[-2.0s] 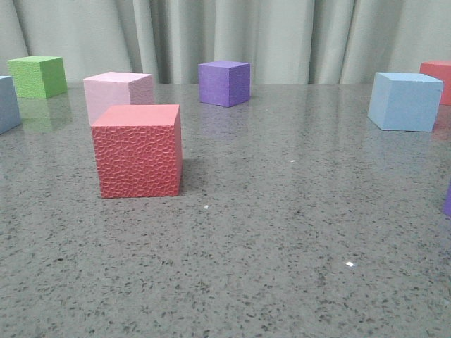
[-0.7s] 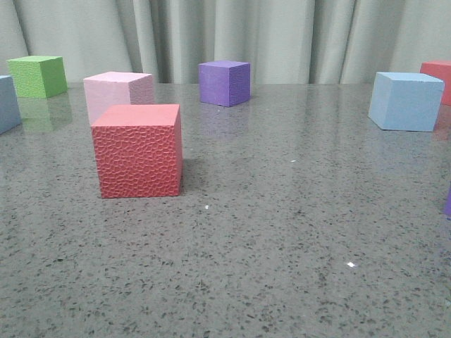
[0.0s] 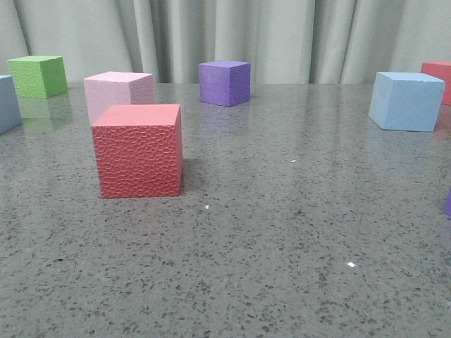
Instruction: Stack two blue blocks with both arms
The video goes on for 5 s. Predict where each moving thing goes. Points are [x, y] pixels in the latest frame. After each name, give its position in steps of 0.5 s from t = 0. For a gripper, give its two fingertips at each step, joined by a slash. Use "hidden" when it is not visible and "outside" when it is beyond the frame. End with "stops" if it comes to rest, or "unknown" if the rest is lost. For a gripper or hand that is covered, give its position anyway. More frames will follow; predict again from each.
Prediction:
light blue block: [406, 101] [406, 101] [406, 101] [406, 101] [406, 101] [406, 101] [407, 101] [406, 97] [368, 79] [270, 71] [249, 101]
robot's right gripper: outside outside outside outside [381, 51]/[429, 58] [377, 69]/[424, 76] [375, 86]/[421, 92] [379, 91]/[416, 96] [337, 61]/[374, 67] [236, 52]/[275, 59] [222, 82]/[259, 89]

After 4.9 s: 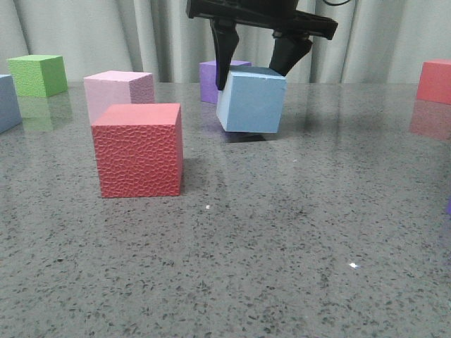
light blue block: [251, 99] [240, 108] stops
light blue block: [3, 104] [3, 104] [3, 104] [3, 104] [3, 104] [3, 104] [3, 102] [3, 100] [28, 82] [88, 39] [153, 9]
robot's right gripper: [224, 85]/[262, 91] [217, 80]/[260, 88] [237, 31]/[284, 39] outside outside outside stops

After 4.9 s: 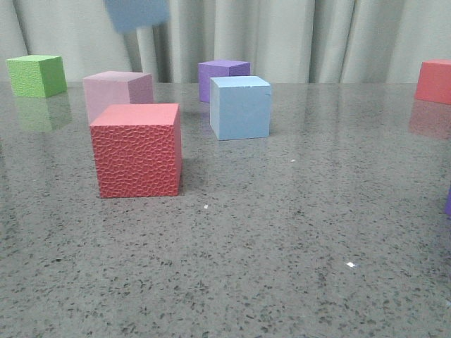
light blue block: [137, 5] [220, 27] [227, 32] [229, 35] [227, 47] [226, 55] stops
robot's left gripper: outside outside outside [200, 3]/outside [196, 6]/outside outside outside outside outside outside outside

